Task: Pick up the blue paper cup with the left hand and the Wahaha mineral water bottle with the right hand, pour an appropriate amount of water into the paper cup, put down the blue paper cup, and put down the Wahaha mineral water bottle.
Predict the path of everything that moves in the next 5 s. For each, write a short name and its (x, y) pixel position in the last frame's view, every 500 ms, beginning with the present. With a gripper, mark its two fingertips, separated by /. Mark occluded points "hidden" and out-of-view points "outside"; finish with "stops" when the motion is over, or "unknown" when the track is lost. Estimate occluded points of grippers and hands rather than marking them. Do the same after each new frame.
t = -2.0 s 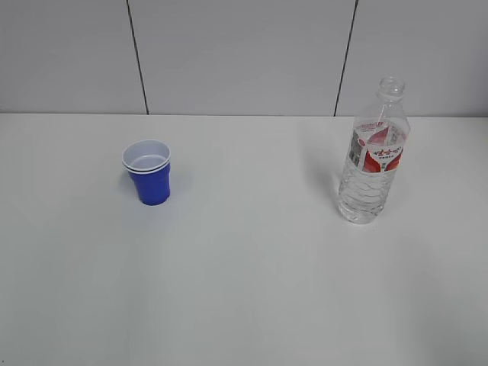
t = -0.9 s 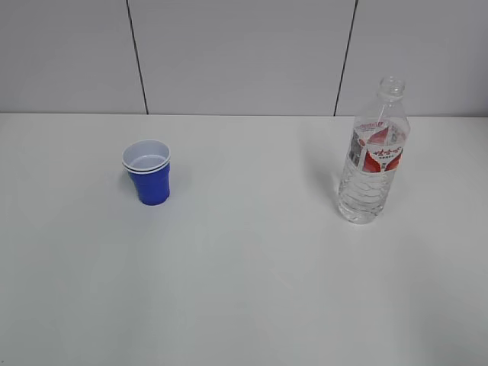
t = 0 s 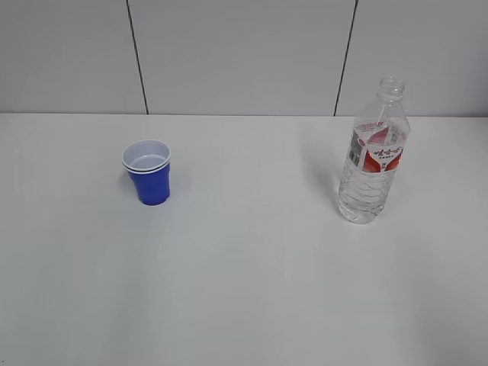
robot's left gripper: outside outside outside outside outside outside outside/(33, 93) (58, 127)/(94, 135) (98, 178)/(129, 187) (109, 184)/(149, 196) (123, 183)/(160, 192)
robot's right gripper: outside outside outside outside outside outside outside outside (481, 73)/outside stops

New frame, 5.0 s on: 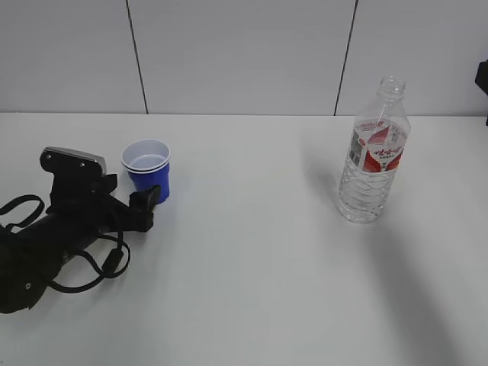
blue paper cup: (149, 172) (149, 172) (149, 172) (149, 172) (149, 172) (149, 172) (150, 172) (150, 167) (150, 159) (152, 158) (157, 167)
robot's left gripper: (122, 184)/(160, 192) (130, 183)/(166, 191) (138, 176)/(173, 183) (146, 171)/(178, 177) (148, 167)/(179, 174) (148, 168)/(179, 174) (149, 168)/(179, 174) (153, 169)/(175, 173) (158, 152)/(180, 159) (155, 154)/(177, 168) (173, 160)/(193, 178)
robot's right gripper: (481, 73)/outside (481, 73)/outside (481, 73)/outside (481, 72)/outside (481, 72)/outside (481, 72)/outside (481, 72)/outside (481, 72)/outside (481, 72)/outside (482, 50)/outside (446, 45)/(475, 38)

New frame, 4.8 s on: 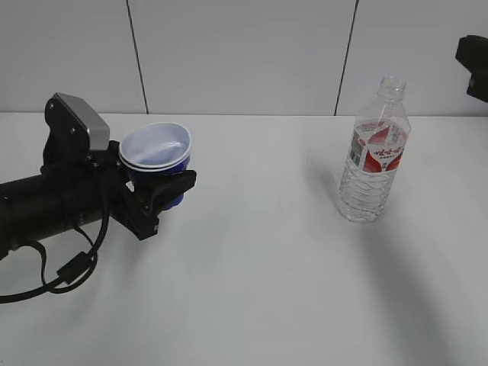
robot's right gripper: (463, 49)/outside (432, 63)/(460, 57) (428, 96)/(457, 86) (403, 142)/(429, 134) (402, 184)/(427, 177) (385, 190)/(415, 180) (387, 169)/(433, 159) (373, 166)/(415, 158) (362, 166)/(402, 160) (359, 162)/(399, 155) (351, 169)/(388, 162)

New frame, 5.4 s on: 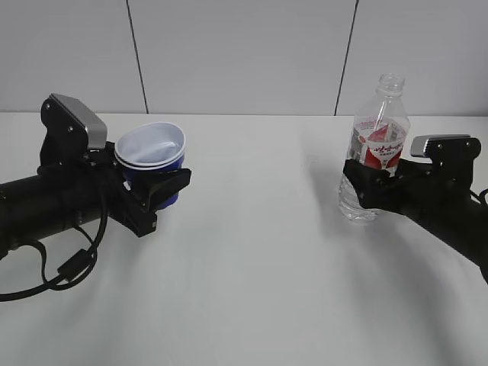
blue paper cup: (152, 165) (152, 165) (152, 165) (151, 166) (151, 168) (151, 169) (151, 169) (151, 169) (151, 170) (151, 170) (177, 166)
clear water bottle with red label: (374, 151) (375, 151) (376, 150) (377, 150) (377, 149) (377, 149) (377, 149) (377, 149) (377, 149) (377, 149) (391, 97)
robot's left gripper: (167, 158)/(187, 175) (167, 158)/(187, 175) (167, 159)/(187, 175) (167, 159)/(187, 175) (166, 162)/(186, 178) (166, 163)/(186, 179) (166, 163)/(186, 179) (166, 163)/(186, 179) (166, 163)/(185, 179) (165, 163)/(185, 179) (188, 160)/(206, 174)
robot's right gripper: (348, 170)/(384, 164) (345, 170)/(380, 164) (349, 169)/(387, 162) (352, 169)/(390, 160) (354, 168)/(389, 161) (352, 167)/(391, 159) (349, 162)/(387, 153) (349, 160)/(386, 152) (350, 162)/(376, 155) (350, 160)/(375, 154) (362, 114)/(390, 107)

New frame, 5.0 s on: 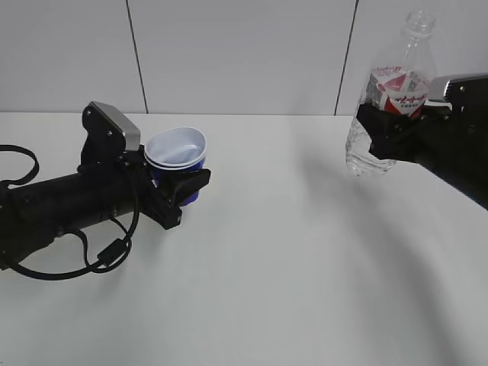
blue paper cup: (177, 166) (227, 177) (261, 184) (271, 188) (281, 191) (283, 196) (268, 185) (272, 185) (276, 190) stops
clear water bottle with red label: (391, 97) (383, 60) (375, 43) (368, 54) (361, 65) (358, 68) (356, 70) (354, 72) (353, 74) (351, 76) (348, 80)
robot's left gripper: (188, 160)/(206, 174) (242, 175)/(254, 194) (285, 178)/(294, 199) (287, 176)/(297, 196) (302, 190)/(312, 210) (302, 194)/(312, 215) (289, 183)/(299, 202) (292, 183)/(301, 202) (298, 187)/(306, 207) (298, 187)/(306, 207) (305, 192)/(313, 213)
robot's right gripper: (362, 114)/(390, 107) (364, 71)/(394, 55) (354, 65)/(381, 37) (340, 87)/(360, 55) (341, 81)/(359, 46) (342, 80)/(358, 43) (343, 80)/(358, 43) (343, 81)/(357, 44) (343, 81)/(356, 45) stops

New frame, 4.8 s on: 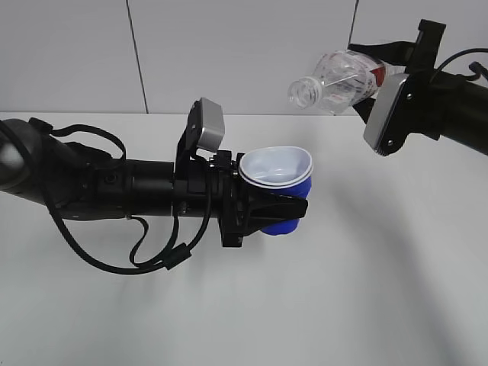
blue paper cup: (276, 190) (281, 192) (281, 191) (287, 195) stops
robot's left gripper: (298, 188)/(307, 208) (304, 191)/(312, 211) (302, 190)/(311, 209) (307, 194)/(317, 214) stops

